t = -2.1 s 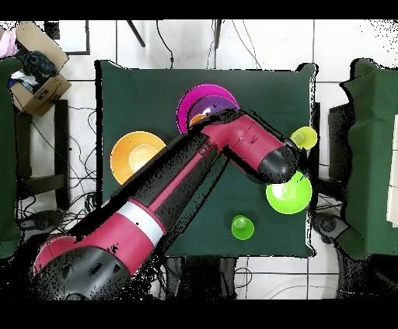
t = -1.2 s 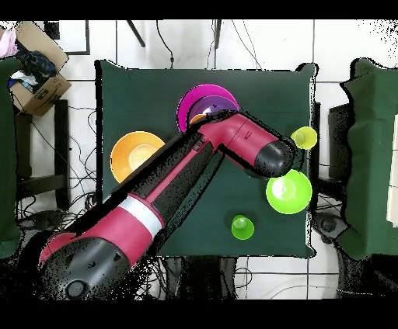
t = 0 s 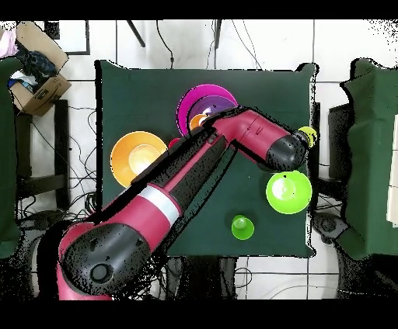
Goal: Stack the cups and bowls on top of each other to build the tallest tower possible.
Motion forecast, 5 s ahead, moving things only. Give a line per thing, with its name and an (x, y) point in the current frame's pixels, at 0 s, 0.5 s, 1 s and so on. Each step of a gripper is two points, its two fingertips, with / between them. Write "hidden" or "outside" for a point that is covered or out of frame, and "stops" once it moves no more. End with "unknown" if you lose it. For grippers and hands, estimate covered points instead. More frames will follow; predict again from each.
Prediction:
gripper: (283, 153)/(276, 142) (290, 155)/(284, 145) (291, 157)/(284, 147) (289, 161)/(282, 152) (289, 165)/(282, 155) (291, 165)/(284, 155) (293, 164)/(286, 155) (293, 164)/(285, 155) (293, 166)/(286, 157) stops

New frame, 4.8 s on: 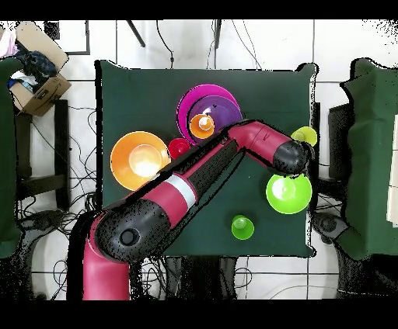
gripper: (293, 169)/(286, 159) (293, 170)/(286, 160) (293, 173)/(286, 164) (292, 175)/(286, 165) (290, 177)/(284, 168) (288, 180)/(282, 170) (287, 182)/(281, 173) (282, 184)/(276, 174) (276, 184)/(271, 174) stops

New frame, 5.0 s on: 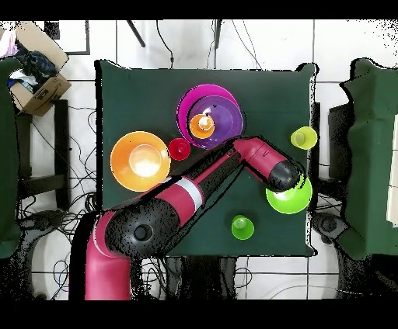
lime green bowl: (289, 192) (289, 192) (289, 193) (289, 194) (291, 196) (291, 196) (291, 196) (292, 198) (293, 199) (290, 199) (281, 193)
gripper: (276, 184)/(271, 174) (277, 184)/(272, 175) (277, 184)/(272, 175) (278, 185)/(273, 175) (281, 187)/(276, 177) (281, 189)/(277, 179) (279, 188)/(275, 178) (280, 184)/(279, 183) (280, 184)/(280, 184) (278, 186)/(277, 186) (270, 179)/(270, 179)

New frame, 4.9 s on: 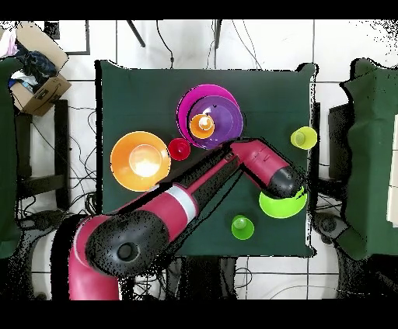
lime green bowl: (283, 196) (273, 184) (275, 181) (276, 183) (268, 182) (256, 179) (249, 176) (243, 169) (231, 156) (218, 154) (207, 146)
gripper: (274, 183)/(274, 183) (261, 170)/(261, 170) (265, 166)/(265, 166) (270, 169)/(270, 169) (262, 165)/(262, 165) (253, 161)/(253, 161) (250, 157)/(250, 157) (247, 148)/(247, 148) (237, 134)/(237, 134) (228, 134)/(228, 134) (217, 127)/(217, 127)

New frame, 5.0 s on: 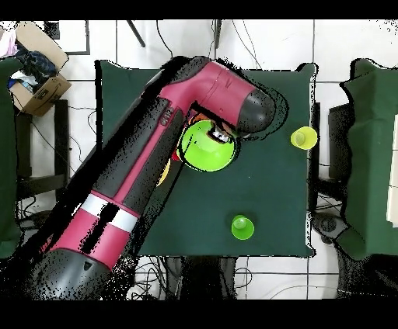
lime green bowl: (207, 146) (201, 140) (205, 138) (212, 138) (218, 138) (220, 137) (218, 136) (213, 139) (204, 149) (199, 154) (204, 154)
gripper: (218, 128)/(218, 128) (211, 121)/(211, 121) (212, 119)/(212, 119) (222, 120)/(222, 120) (228, 119)/(228, 119) (229, 118)/(229, 118) (228, 117)/(228, 117) (227, 120)/(227, 120) (217, 132)/(217, 132) (211, 139)/(211, 139) (214, 138)/(214, 138)

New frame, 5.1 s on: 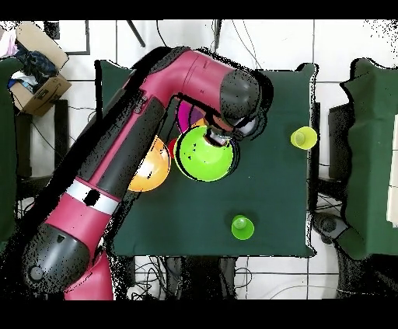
lime green bowl: (205, 153) (216, 144) (218, 129) (215, 118) (219, 112) (225, 109) (229, 104) (233, 111) (238, 120) (242, 124) (240, 124)
gripper: (217, 137)/(217, 137) (229, 127)/(229, 127) (230, 111)/(230, 111) (225, 99)/(225, 99) (230, 93)/(230, 93) (236, 91)/(236, 91) (240, 83)/(240, 83) (244, 91)/(244, 91) (251, 105)/(251, 105) stops

